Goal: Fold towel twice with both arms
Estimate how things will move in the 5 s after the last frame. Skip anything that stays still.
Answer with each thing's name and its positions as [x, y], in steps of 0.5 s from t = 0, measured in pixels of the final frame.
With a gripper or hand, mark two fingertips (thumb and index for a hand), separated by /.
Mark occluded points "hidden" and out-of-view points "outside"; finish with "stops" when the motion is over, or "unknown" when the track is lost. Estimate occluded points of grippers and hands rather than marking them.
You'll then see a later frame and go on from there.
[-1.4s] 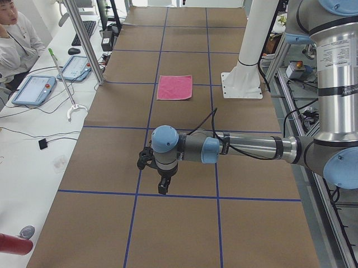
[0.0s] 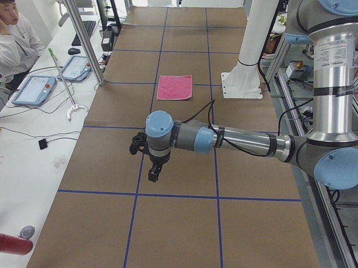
robot's left gripper: [156, 179]/[164, 161] [139, 165]/[150, 148] [138, 149]/[149, 134] [149, 130]/[154, 114] [161, 119]/[162, 103] [170, 107]/[168, 93] [180, 100]/[177, 87] [187, 98]/[183, 86] [190, 100]/[187, 90] [190, 100]/[189, 95] [191, 98]/[189, 94]
robot's right gripper: [182, 5]/outside [180, 5]/outside [178, 6]/[177, 2] [175, 15]/[176, 13] [176, 22]/[178, 22] [175, 33]/[179, 33] [177, 44]/[183, 45] [182, 57]/[187, 57] [188, 67]/[194, 66] stops

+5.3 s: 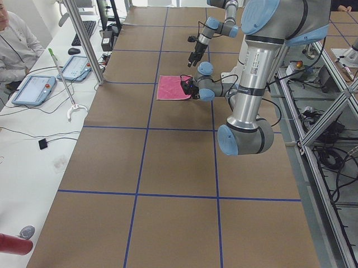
hand on the right: [25, 70]/[26, 74] [25, 69]/[26, 74] [25, 67]/[26, 72] [25, 45]/[27, 50] [20, 35]/[20, 36] [14, 24]/[12, 21] [10, 17]/[7, 10] [11, 16]/[8, 9] [17, 20]/[15, 14] [31, 31]/[33, 29] [45, 42]/[50, 43]
robot's right gripper: [190, 67]/[195, 67] [190, 67]/[195, 67] [189, 67]/[194, 66] [191, 70]/[196, 69] [192, 74]/[196, 74] [192, 75]/[195, 75] [191, 75]/[194, 74] [190, 76]/[193, 75] stops

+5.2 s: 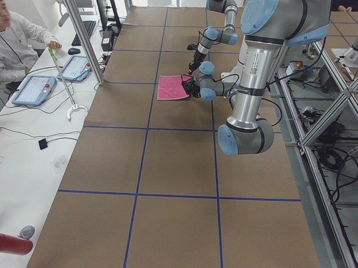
hand on the right: [49, 45]/[56, 48] [50, 47]/[56, 51] [52, 49]/[56, 54] [53, 50]/[56, 56] stops
robot's left gripper: [191, 95]/[191, 95] [192, 90]/[192, 90] [194, 87]/[194, 87] [193, 88]/[193, 88] [186, 88]/[186, 88] [178, 87]/[178, 87] [174, 87]/[174, 87] [172, 89]/[172, 89] [172, 94]/[169, 86] [173, 95]/[170, 83] [175, 95]/[171, 83]
robot's right gripper: [190, 75]/[190, 75] [192, 68]/[192, 68] [197, 66]/[197, 66] [190, 68]/[190, 68] [181, 68]/[181, 68] [180, 67]/[180, 67] [178, 68]/[178, 68] [178, 68]/[178, 68] [171, 67]/[176, 66] [167, 62]/[173, 59] [161, 51]/[165, 46]

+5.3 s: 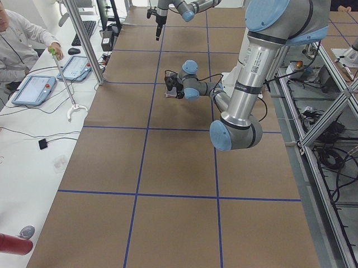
robot's left gripper: [177, 97]/[172, 85] [182, 99]/[178, 88] [182, 99]/[179, 90] [182, 98]/[179, 92] [182, 98]/[180, 93] [181, 98]/[180, 93] [181, 97]/[180, 94] [180, 94]/[180, 94] [176, 94]/[176, 94] [173, 94]/[173, 94] [172, 93]/[172, 93]
robot's right gripper: [159, 42]/[161, 36] [158, 26]/[157, 20] [159, 22]/[158, 16] [159, 22]/[158, 16] [159, 22]/[158, 15] [159, 22]/[158, 16] [159, 22]/[158, 16] [160, 22]/[158, 16] [161, 18]/[160, 12] [170, 8]/[167, 2] [176, 4]/outside

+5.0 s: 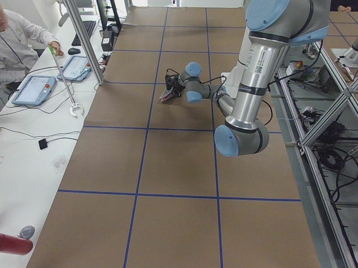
pink and grey towel: [173, 89] [176, 87] [177, 85] [176, 84] [176, 83] [176, 83] [176, 83] [176, 83] hidden [176, 83] [176, 83]
robot's left gripper: [173, 93]/[173, 93] [179, 84]/[179, 84] [181, 77]/[181, 77] [180, 73]/[180, 73] [178, 73]/[178, 73] [178, 73]/[178, 70] [178, 74]/[178, 64] [171, 83]/[172, 73] [157, 109]/[163, 98] [145, 146]/[154, 133] [147, 180]/[156, 163]
robot's right gripper: [176, 4]/outside [176, 4]/outside [175, 4]/outside [175, 4]/outside [175, 4]/outside [175, 4]/outside [176, 5]/[174, 0] [180, 7]/[178, 3] [182, 6]/[180, 1] stops

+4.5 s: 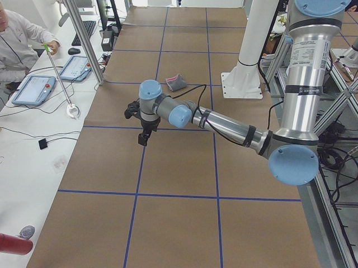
robot's left gripper: [145, 145]/[154, 132] [147, 179]/[156, 162] [157, 190]/[164, 171] [161, 193]/[168, 174] [166, 197]/[171, 177] [167, 198]/[173, 178] [168, 198]/[173, 178] [168, 198]/[173, 179] stops

